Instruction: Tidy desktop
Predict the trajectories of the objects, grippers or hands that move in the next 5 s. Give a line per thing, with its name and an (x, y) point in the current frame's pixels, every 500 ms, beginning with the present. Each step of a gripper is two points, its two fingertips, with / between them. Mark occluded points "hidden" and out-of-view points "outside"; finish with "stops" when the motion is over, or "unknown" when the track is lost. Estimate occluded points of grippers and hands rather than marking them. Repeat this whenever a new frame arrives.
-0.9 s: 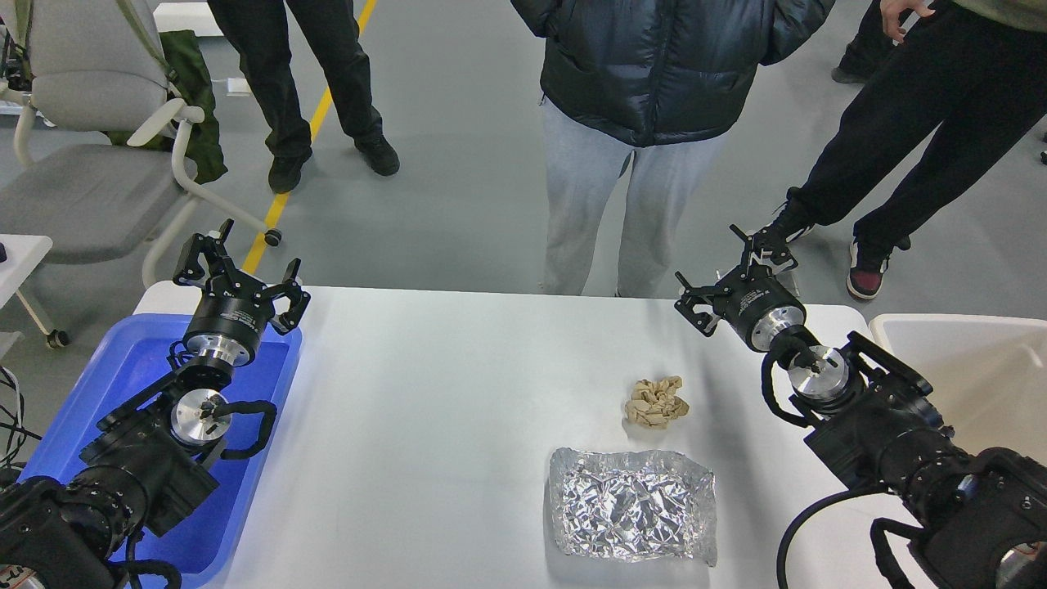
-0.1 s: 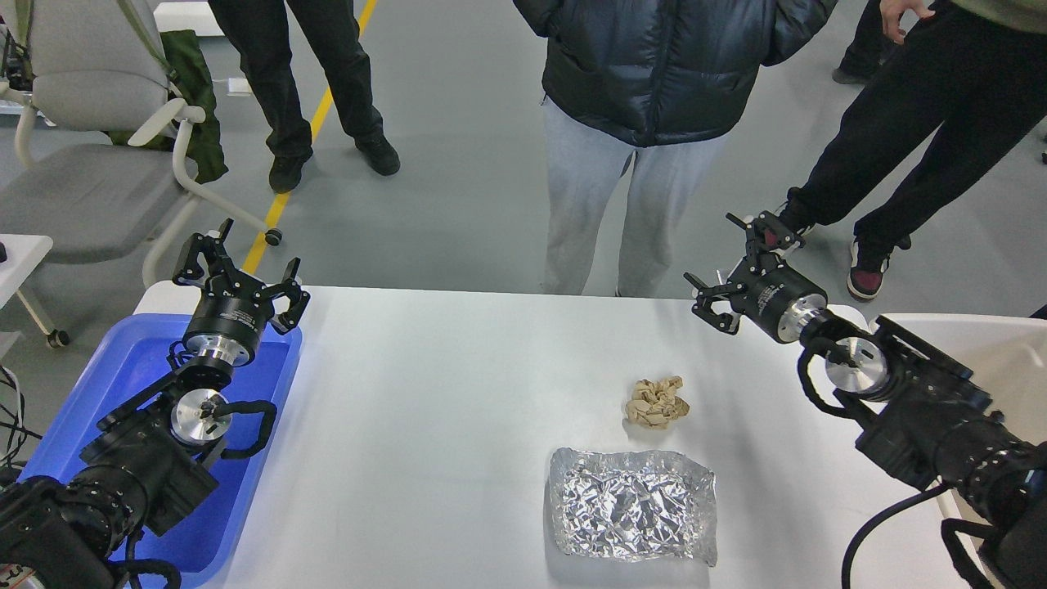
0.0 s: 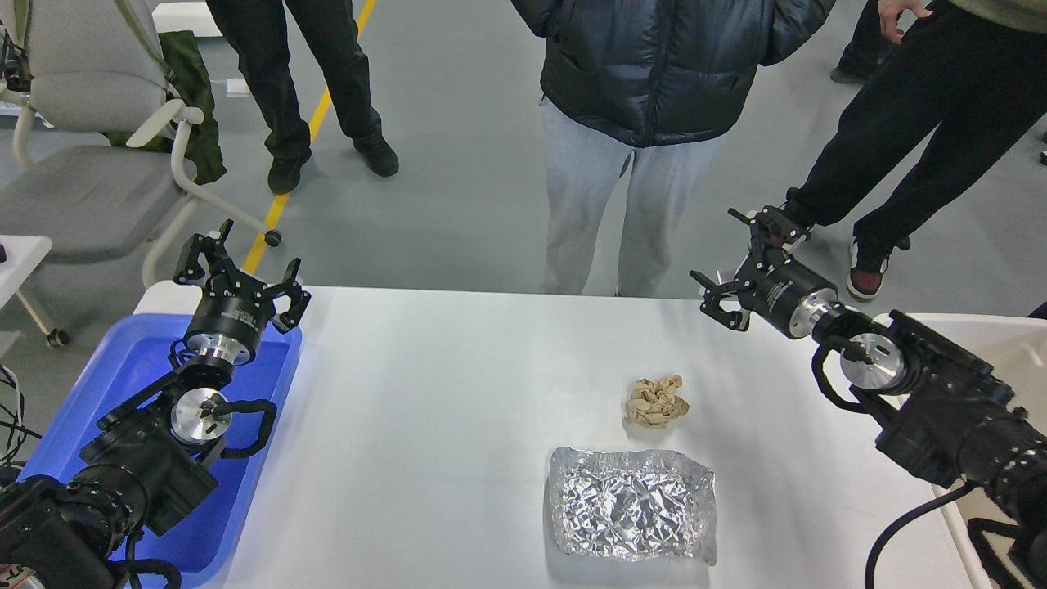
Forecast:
silver foil bag: (631, 506) (631, 506) (631, 506) (631, 506) (631, 506) (631, 506) (631, 506) (631, 506) (636, 501) (648, 491) (659, 481)
robot's right gripper: (737, 210)/(698, 264) (734, 212)/(738, 272) (733, 354)/(776, 378) (722, 445)/(771, 452) (696, 467)/(745, 473) (676, 470)/(722, 475) (673, 477)/(718, 483) (668, 485)/(712, 491) (678, 492)/(678, 492) (676, 490)/(676, 490) (692, 482)/(692, 482)

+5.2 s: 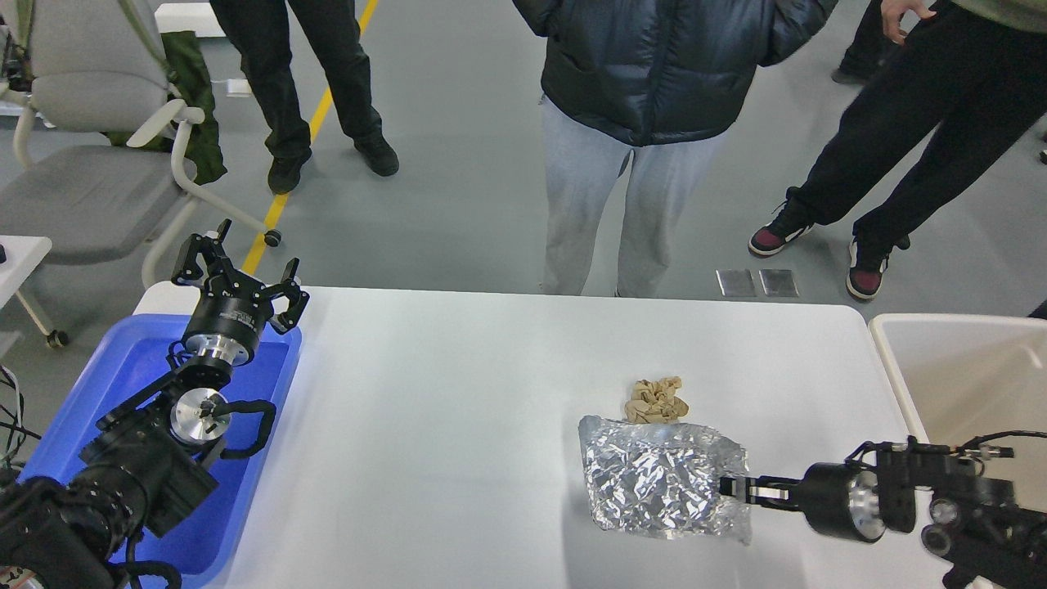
silver foil bag: (663, 478) (740, 419) (808, 368) (939, 301) (1019, 289) (1036, 341) (1017, 409) (973, 466) hidden hidden hidden
robot's right gripper: (709, 473)/(709, 473) (791, 412)/(791, 412) (860, 359)/(860, 359) (1021, 305)/(1021, 305) outside outside outside outside outside outside/(1031, 371) (979, 160)/(912, 210)

